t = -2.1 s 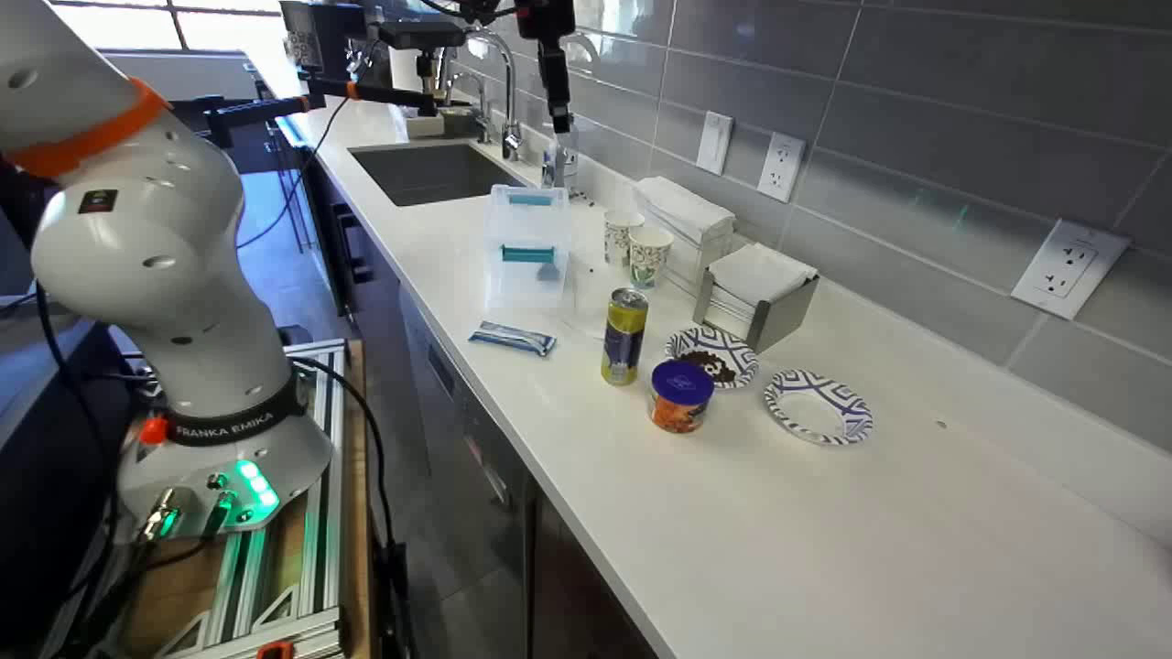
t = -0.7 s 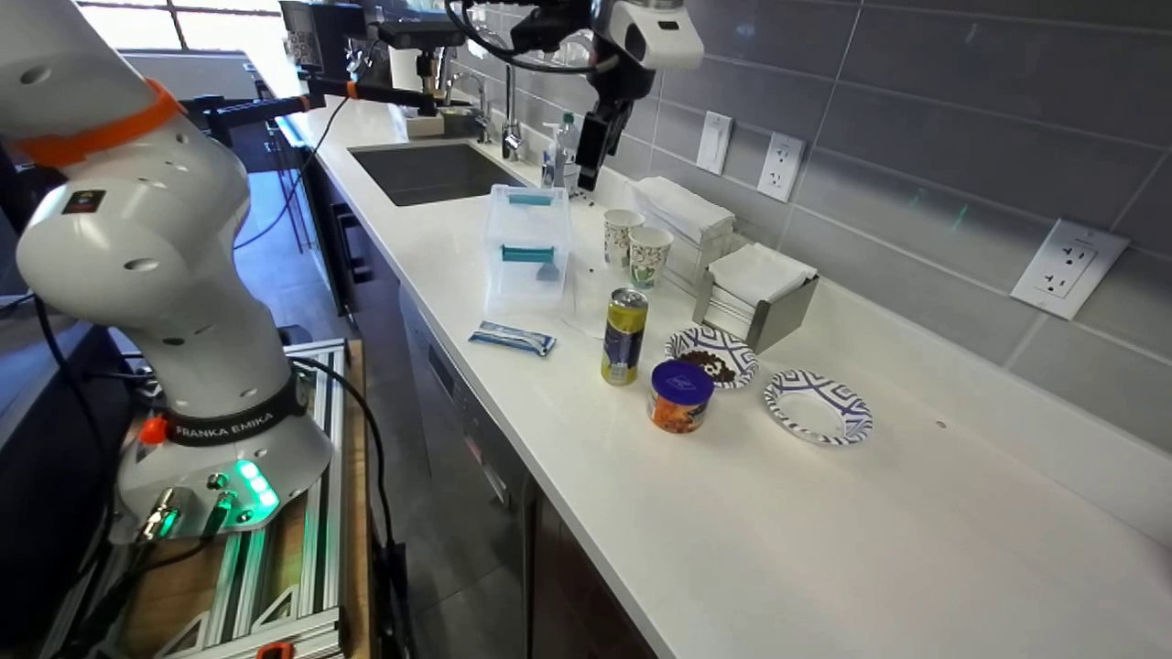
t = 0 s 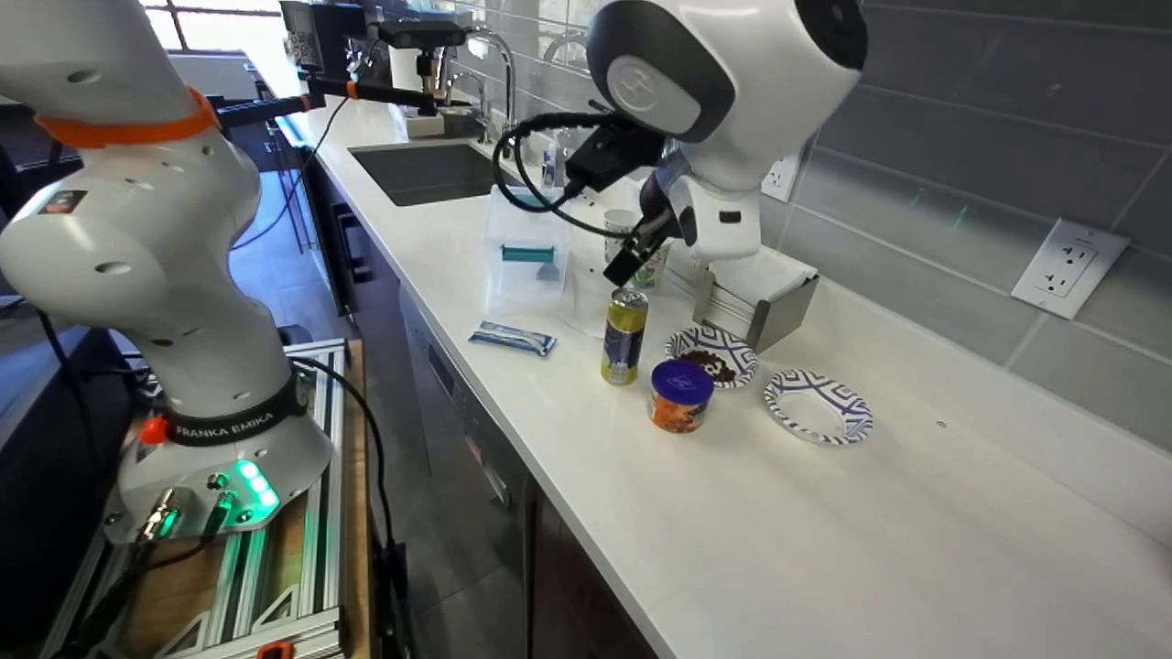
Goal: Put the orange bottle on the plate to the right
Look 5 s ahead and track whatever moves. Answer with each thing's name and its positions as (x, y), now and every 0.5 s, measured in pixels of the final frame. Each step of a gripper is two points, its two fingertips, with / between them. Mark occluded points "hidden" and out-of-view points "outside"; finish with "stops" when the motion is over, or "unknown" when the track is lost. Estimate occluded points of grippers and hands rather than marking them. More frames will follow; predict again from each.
gripper: (611, 281)/(645, 236) (636, 333)/(668, 284) (652, 358)/(683, 311) (661, 364)/(694, 318) (675, 406)/(712, 362) (675, 420)/(712, 380) (668, 425)/(706, 389) (658, 419)/(695, 384) (652, 417)/(689, 383) (641, 409)/(678, 379) (639, 407)/(675, 380)

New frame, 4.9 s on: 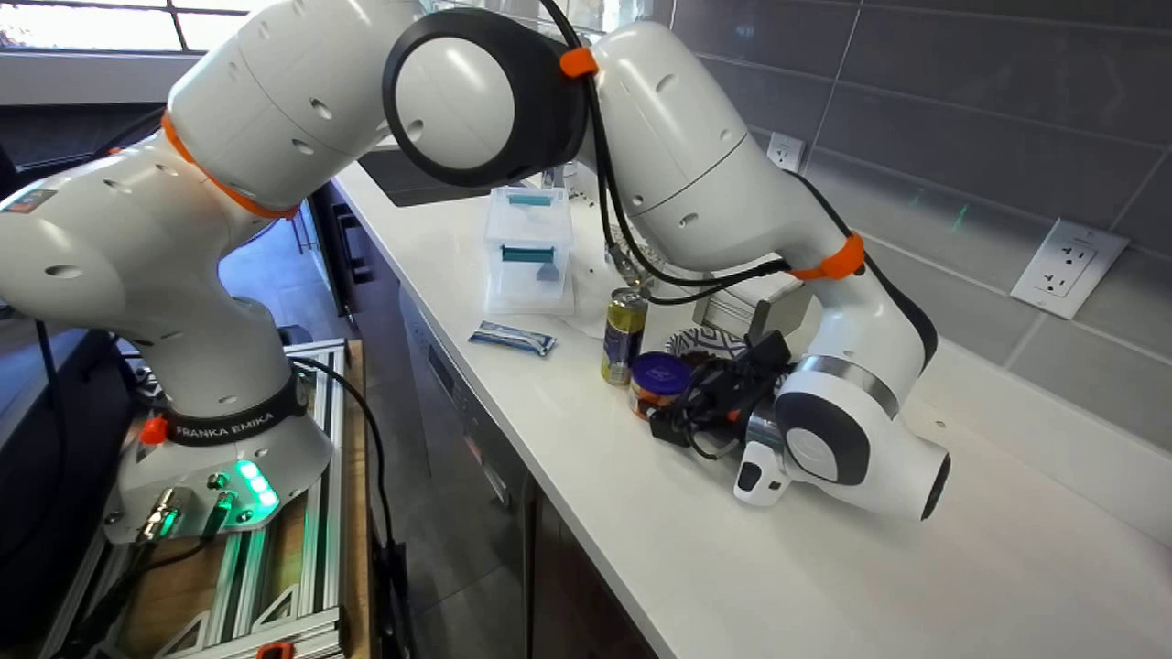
orange container with purple lid: (659, 388) (666, 390) (689, 397) (745, 399) (771, 393) (794, 387) (817, 381) (817, 387) (817, 393) stops
gripper: (639, 407)/(675, 380) (644, 409)/(681, 383) (665, 418)/(707, 391) (714, 417)/(765, 396) (788, 402)/(850, 394) (805, 388)/(864, 379) (795, 390)/(851, 382) (787, 398)/(844, 391) (784, 400)/(840, 395) (782, 402)/(843, 397) (798, 393)/(860, 381)

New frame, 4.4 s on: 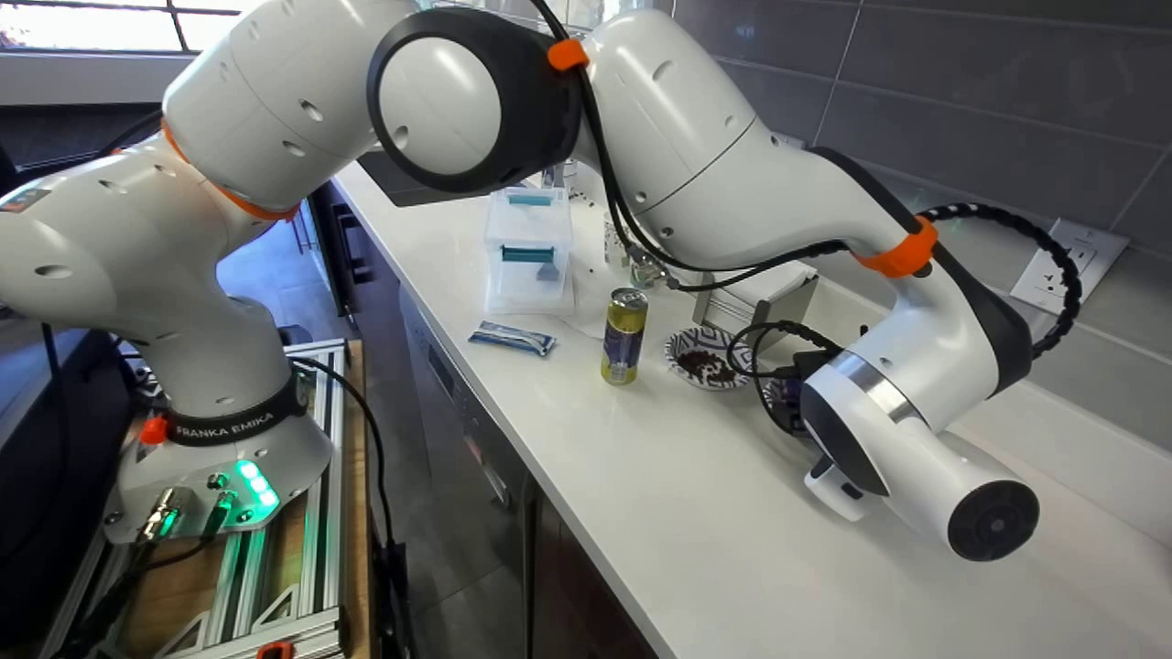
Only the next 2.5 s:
gripper: (782, 402)/(843, 397) (793, 396)/(855, 385) (776, 393)/(834, 372) (754, 382)/(801, 340) (719, 358)/(747, 299) (643, 272)/(644, 222)

